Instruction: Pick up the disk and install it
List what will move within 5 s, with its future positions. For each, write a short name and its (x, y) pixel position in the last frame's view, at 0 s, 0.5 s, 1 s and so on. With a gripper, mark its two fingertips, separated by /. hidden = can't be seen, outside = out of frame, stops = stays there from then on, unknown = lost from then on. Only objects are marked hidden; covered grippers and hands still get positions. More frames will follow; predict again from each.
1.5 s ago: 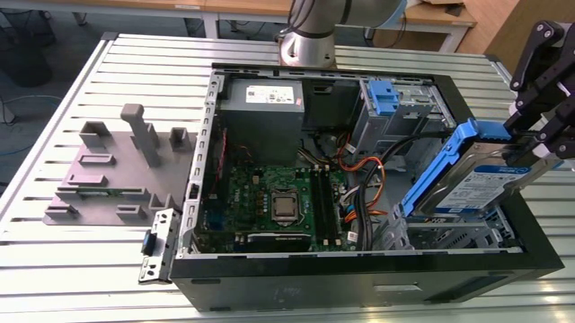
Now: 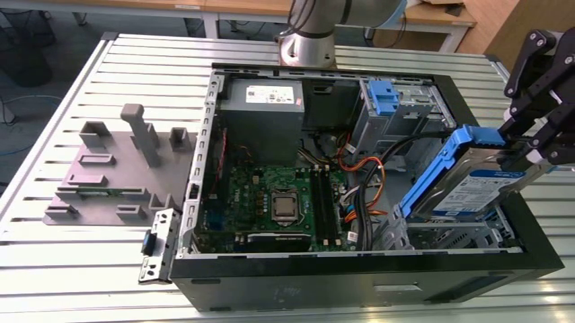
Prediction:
hard disk in blue caddy: (472, 178) (468, 181) (465, 184) (462, 188) (458, 191) (455, 195) (451, 198) (448, 201) (446, 204) (443, 208) (440, 211)
gripper: (491, 146)/(502, 167) (487, 151)/(497, 171) (482, 156)/(491, 177) (477, 162)/(486, 182) (473, 167)/(481, 187) (468, 172)/(476, 191) (464, 176)/(472, 196) (460, 181)/(467, 200) (456, 185)/(463, 204) (452, 189)/(459, 208) (448, 193)/(455, 212)

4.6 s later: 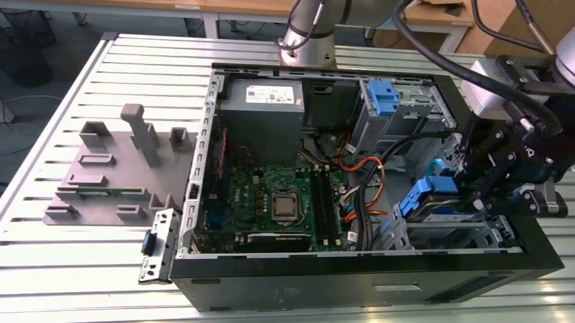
hard disk in blue caddy: (442, 208) (439, 212) (436, 215) (433, 219) (431, 222) stops
gripper: (451, 190)/(458, 209) (448, 194)/(454, 213) (444, 198)/(450, 216) (444, 198)/(450, 217) (443, 195)/(452, 220) (442, 194)/(452, 221) (441, 194)/(450, 222) (439, 191)/(448, 218) stops

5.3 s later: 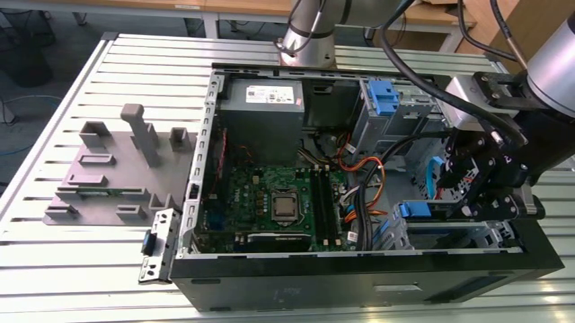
gripper: (439, 188)/(449, 215) (439, 188)/(449, 215) (439, 188)/(449, 215) (441, 186)/(450, 213) (445, 182)/(455, 209) (446, 180)/(457, 207) stops

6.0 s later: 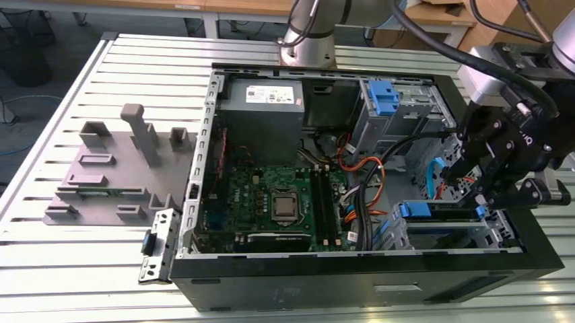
gripper: (449, 177)/(460, 205) (450, 177)/(461, 205) (451, 176)/(462, 204) (452, 175)/(463, 203) (453, 173)/(464, 201) (451, 168)/(462, 195) (449, 166)/(460, 193) (447, 165)/(457, 192) (444, 164)/(454, 191) (442, 168)/(452, 194) (441, 170)/(451, 196)

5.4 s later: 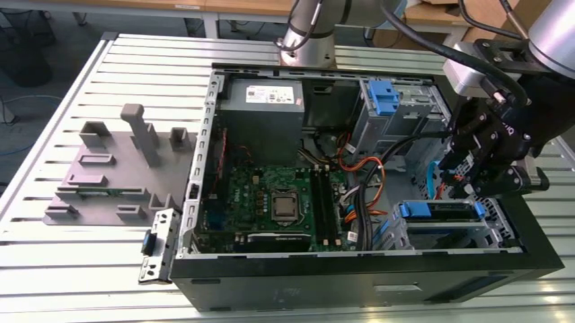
gripper: (441, 170)/(451, 196) (441, 170)/(451, 196) (443, 177)/(447, 190) (444, 181)/(446, 185) (444, 181)/(446, 185) (445, 182)/(447, 187) (450, 187)/(452, 192) (453, 195)/(455, 199) stops

